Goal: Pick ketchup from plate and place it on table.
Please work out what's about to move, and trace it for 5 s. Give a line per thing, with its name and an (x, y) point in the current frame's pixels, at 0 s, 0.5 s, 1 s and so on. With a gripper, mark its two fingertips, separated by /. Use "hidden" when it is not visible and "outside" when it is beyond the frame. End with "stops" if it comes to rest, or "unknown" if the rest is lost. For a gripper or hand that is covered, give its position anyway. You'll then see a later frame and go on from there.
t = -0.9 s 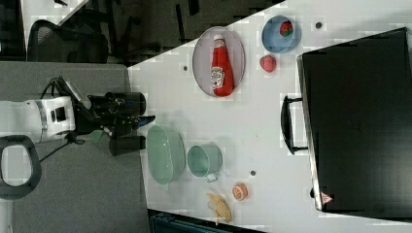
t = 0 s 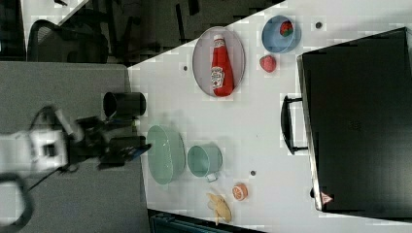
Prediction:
red ketchup bottle: (221, 68) (221, 68) (221, 68) (221, 68) (221, 68) (221, 68) (220, 65) (196, 66) (178, 82) (174, 112) (205, 127)
black robot gripper: (151, 146)/(138, 120) (194, 118)/(178, 101) (208, 102)/(196, 90) (221, 86)/(213, 79) (230, 75)/(224, 71) (233, 70)/(227, 68) (232, 68)/(226, 66) (210, 70)/(202, 68) (193, 87)/(185, 85) (190, 119)/(183, 118) (221, 133)/(213, 133)

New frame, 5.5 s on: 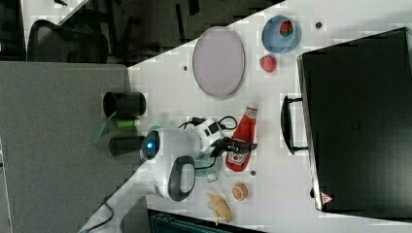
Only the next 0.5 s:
red ketchup bottle: (243, 140) (252, 141)
black robot gripper: (257, 146)/(248, 145) (244, 143)/(234, 144)

